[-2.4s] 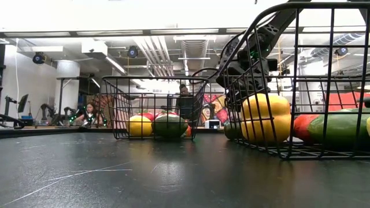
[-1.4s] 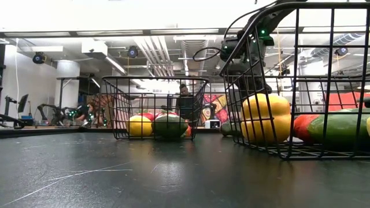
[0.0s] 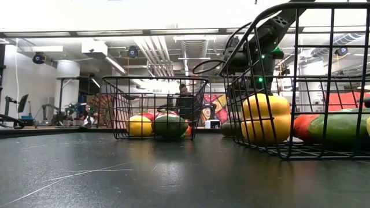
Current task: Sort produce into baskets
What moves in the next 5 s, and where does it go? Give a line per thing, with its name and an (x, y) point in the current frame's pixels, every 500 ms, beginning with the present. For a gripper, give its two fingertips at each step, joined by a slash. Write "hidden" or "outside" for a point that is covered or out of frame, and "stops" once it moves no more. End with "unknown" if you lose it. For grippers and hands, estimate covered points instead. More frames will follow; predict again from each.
dark green jalapeño pepper: (242, 129) (247, 85) (252, 41) (323, 59) (331, 79) (326, 94) (328, 104) stops
left gripper: outside outside outside (120, 0)/(122, 2) (124, 0)/(126, 7) (131, 2)/(132, 15) (144, 11)/(138, 24) (121, 5)/(125, 11) (82, 0)/(94, 13) (82, 6)/(91, 22) (90, 21)/(97, 38)
right gripper: (246, 133)/(250, 130) (253, 90)/(257, 86) (260, 46)/(264, 42) (332, 64)/(329, 59) (344, 83)/(338, 78) (340, 92)/(330, 88) (332, 66)/(309, 64) (321, 15)/(282, 6) (319, 23)/(277, 22) (305, 21)/(285, 19) (301, 31)/(291, 19)

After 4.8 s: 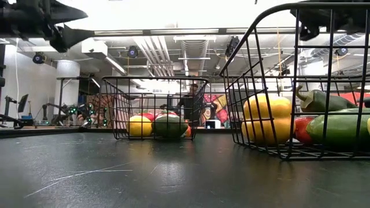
left gripper: (88, 16)/(95, 34) (93, 29)/(99, 44) (97, 42)/(104, 55) stops
right gripper: (302, 25)/(291, 12) (300, 39)/(291, 30) (298, 52)/(291, 49) (298, 54)/(291, 51) stops

